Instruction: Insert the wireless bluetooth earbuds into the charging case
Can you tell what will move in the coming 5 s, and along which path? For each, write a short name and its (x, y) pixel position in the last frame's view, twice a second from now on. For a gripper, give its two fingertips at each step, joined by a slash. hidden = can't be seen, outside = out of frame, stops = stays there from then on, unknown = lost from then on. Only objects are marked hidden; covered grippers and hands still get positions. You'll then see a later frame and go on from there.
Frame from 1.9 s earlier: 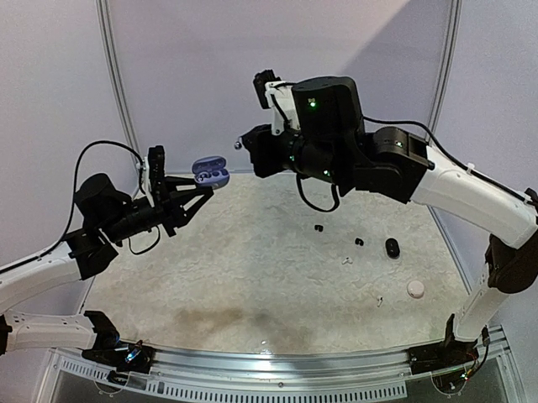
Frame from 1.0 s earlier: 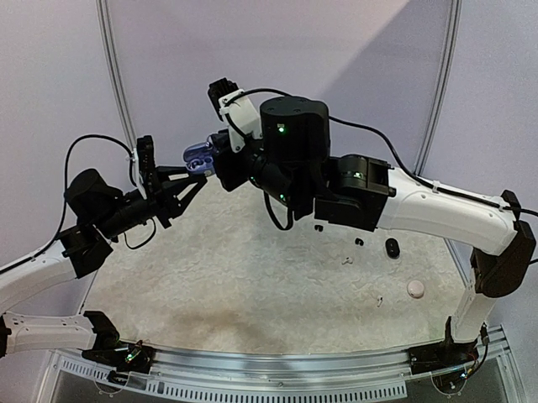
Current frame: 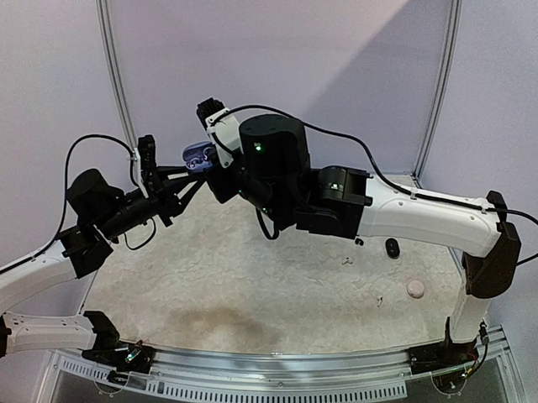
purple charging case: (201, 158) (202, 160) (203, 162) (202, 160) (204, 163) (206, 164) (206, 164) (206, 164) (207, 166) (218, 197) (221, 201)
purple earbud: (208, 154) (209, 159) (211, 161) (210, 159) (213, 161) (214, 162) (214, 162) (213, 164) (213, 167) (226, 200) hidden
robot's left gripper: (199, 169)/(204, 176) (199, 170)/(204, 177) (200, 173)/(205, 179) (199, 171)/(204, 178) (201, 173)/(206, 180) (203, 174)/(207, 182) (203, 174)/(207, 182) (203, 174)/(207, 183) (203, 175)/(207, 183) (213, 204)/(215, 217) (214, 200)/(216, 212)
robot's right gripper: (210, 153)/(214, 150) (208, 157)/(215, 153) (207, 162)/(219, 155) (209, 171)/(224, 161) (231, 151)/(245, 143) (220, 148)/(227, 143) (219, 156)/(223, 153) (219, 161)/(223, 159) (221, 165)/(237, 155) (226, 132)/(245, 124) (199, 190)/(215, 178)

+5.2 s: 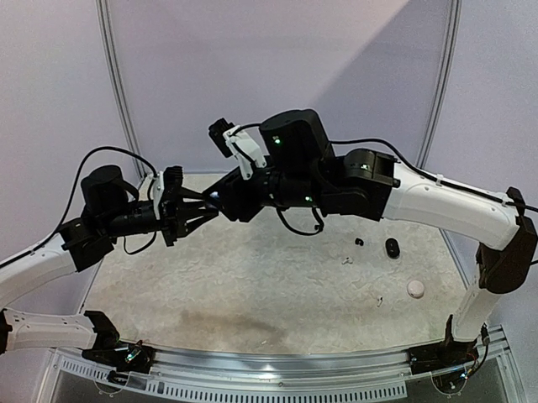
purple charging case: (221, 201) (219, 204) (228, 233) stops
black charging case: (393, 248) (393, 248) (393, 248) (393, 248) (392, 248) (391, 248) (363, 184) (274, 160) hidden hidden hidden
robot's left gripper: (214, 200)/(217, 212) (213, 211)/(218, 212) (223, 237)/(229, 233) (221, 243)/(227, 235) (210, 249)/(228, 232) (198, 215)/(216, 206) (184, 179)/(195, 185) (212, 171)/(215, 187) (222, 173)/(226, 184) (230, 172)/(232, 178) (232, 175)/(233, 180)
robot's right gripper: (206, 194)/(225, 181) (350, 174)/(381, 179) (384, 237)/(412, 242) (380, 247)/(405, 249) (381, 248)/(404, 249) (385, 247)/(396, 248) (367, 195)/(379, 191) (268, 174)/(279, 154) (229, 186)/(236, 163) (225, 186)/(230, 163) (222, 203)/(238, 154)

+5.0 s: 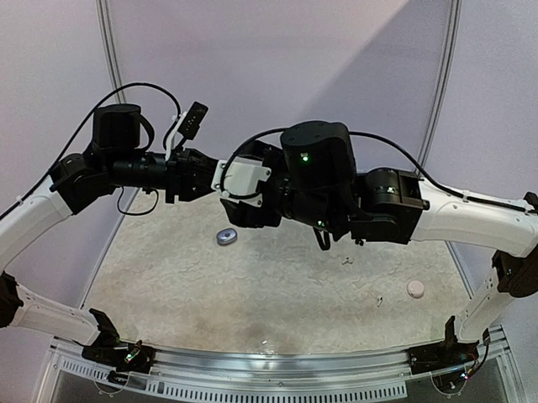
black charging case: hidden (230, 181) (228, 183) (226, 185) (227, 190) (225, 191) (225, 195) (225, 195) (223, 200) (222, 210) (221, 209)
robot's left gripper: (232, 175)/(233, 180) (227, 180)/(225, 188) (225, 181)/(222, 191) (225, 184)/(222, 193) (227, 198)/(220, 220) (226, 191)/(220, 209) (223, 196)/(219, 210) (222, 199)/(220, 207) (218, 199)/(217, 209) (217, 214)/(214, 225) (217, 211)/(215, 221)
robot's right gripper: (222, 200)/(236, 155) (249, 189)/(264, 151) (236, 211)/(243, 191) (234, 196)/(238, 185) (237, 198)/(240, 190) (234, 199)/(238, 191) (235, 202)/(239, 194) (235, 203)/(239, 195) (232, 202)/(240, 189) (233, 184)/(242, 172) (223, 207)/(241, 174)

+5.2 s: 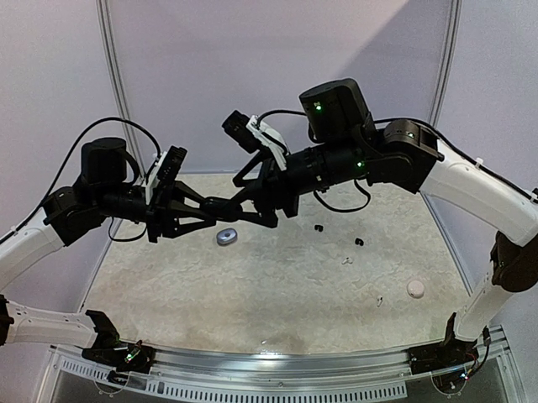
black charging case: (221, 209) (221, 205) (223, 197) (226, 191) (225, 200) (225, 199) (224, 199) (224, 199) (225, 203) (226, 206) (227, 207)
robot's left gripper: (217, 211)/(215, 220) (217, 208)/(215, 218) (220, 203)/(219, 217) (217, 191)/(212, 211) (217, 196)/(215, 206) (218, 198)/(215, 212) (218, 202)/(217, 210) (218, 202)/(217, 210) (218, 205)/(218, 215) (219, 214)/(218, 224) (220, 214)/(219, 223)
robot's right gripper: (223, 212)/(235, 184) (226, 218)/(229, 209) (228, 212)/(231, 203) (233, 198)/(236, 189) (232, 211)/(235, 203) (231, 211)/(234, 202) (230, 210)/(233, 201) (226, 207)/(233, 190) (227, 211)/(235, 195) (224, 200)/(234, 185) (225, 200)/(236, 183)

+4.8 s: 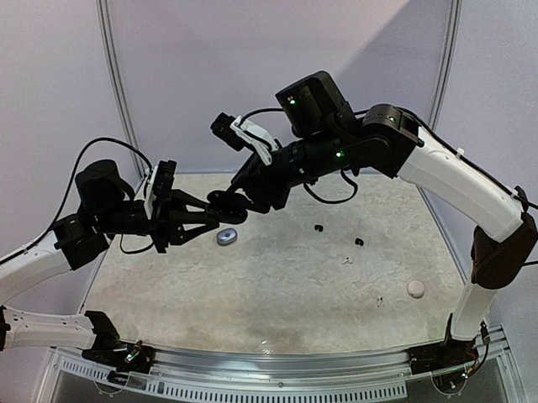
black earbud: (359, 242) (359, 242) (359, 242) (359, 242) (359, 242) (359, 242) (358, 242) (355, 243) (353, 245) (351, 249) (351, 251)
robot's left gripper: (219, 213)/(218, 222) (220, 212)/(219, 220) (221, 211)/(221, 218) (221, 213)/(221, 220) (219, 209)/(220, 215) stops
robot's right gripper: (224, 200)/(234, 184) (222, 197)/(235, 178) (230, 170)/(247, 154) (359, 175)/(372, 176) (364, 222)/(372, 223) (362, 235)/(366, 235) (360, 239)/(363, 240) (355, 242)/(359, 243) (355, 245)/(358, 245) (353, 248)/(357, 249) (352, 250)/(355, 250)

